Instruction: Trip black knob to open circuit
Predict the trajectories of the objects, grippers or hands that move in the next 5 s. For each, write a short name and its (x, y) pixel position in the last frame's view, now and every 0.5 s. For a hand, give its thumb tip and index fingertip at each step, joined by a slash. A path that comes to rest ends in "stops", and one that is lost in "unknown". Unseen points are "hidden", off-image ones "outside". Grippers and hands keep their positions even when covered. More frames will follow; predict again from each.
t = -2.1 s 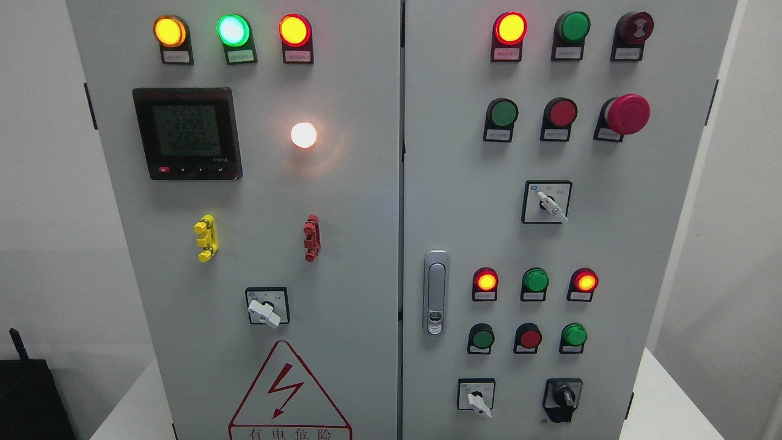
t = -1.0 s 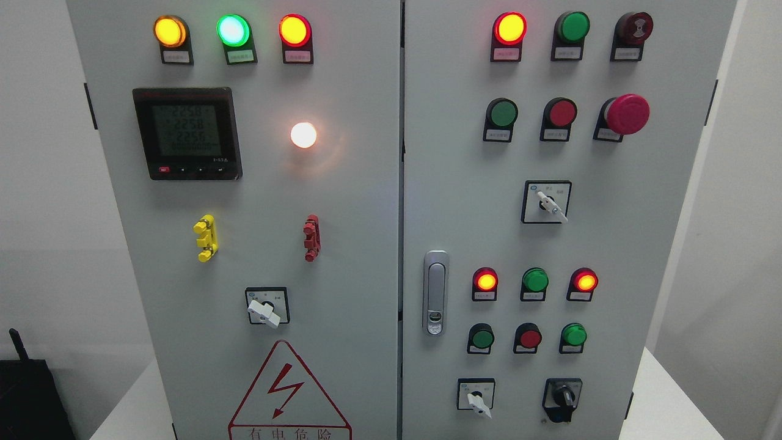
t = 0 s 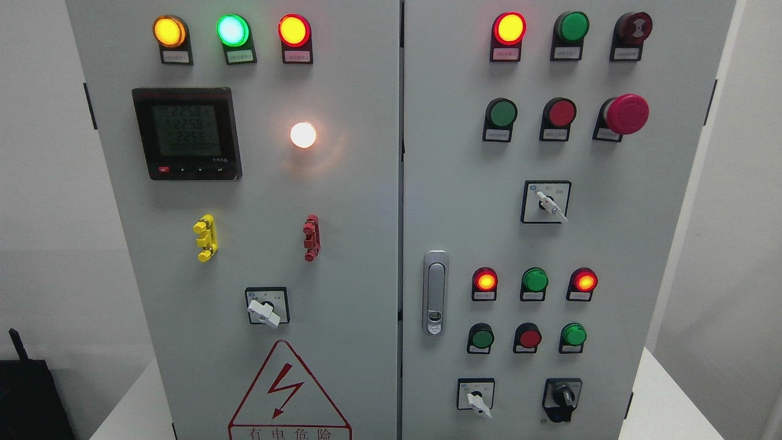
robot hand: outside outside outside outside outside outside outside (600, 439)/(599, 422) (595, 439)/(593, 420) (585, 439)/(584, 417) (576, 439)/(575, 414)

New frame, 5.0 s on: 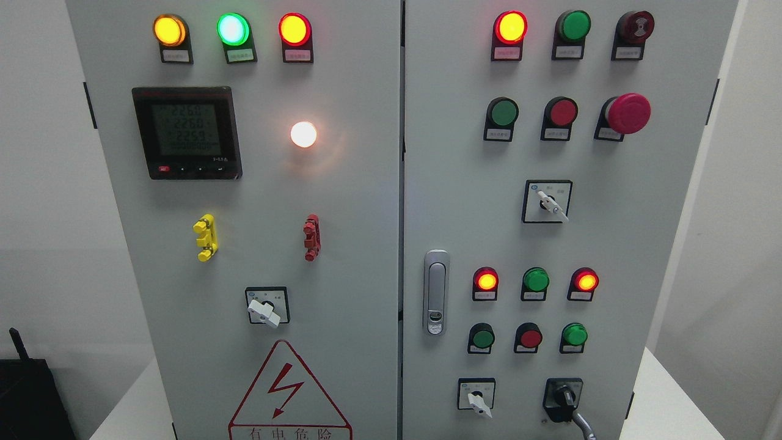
robot hand: (575, 439)/(574, 414) (572, 439)/(573, 414) (569, 439)/(570, 414) (565, 439)/(568, 414) (563, 439)/(567, 414) stops

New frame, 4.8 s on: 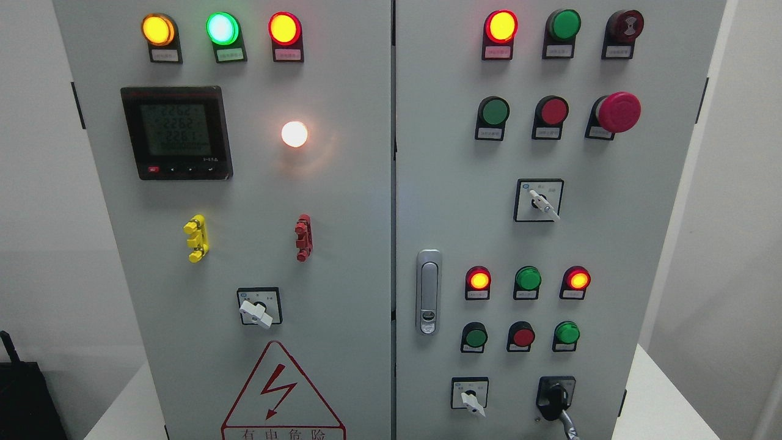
robot hand: (557, 439)/(563, 413) (557, 439)/(563, 414) (556, 439)/(562, 414) (555, 439)/(561, 414) (554, 439)/(560, 416) (553, 439)/(560, 416) (556, 439)/(560, 416) (560, 439)/(563, 415) (568, 439)/(569, 414) (581, 439)/(582, 422) (593, 439)/(593, 429)

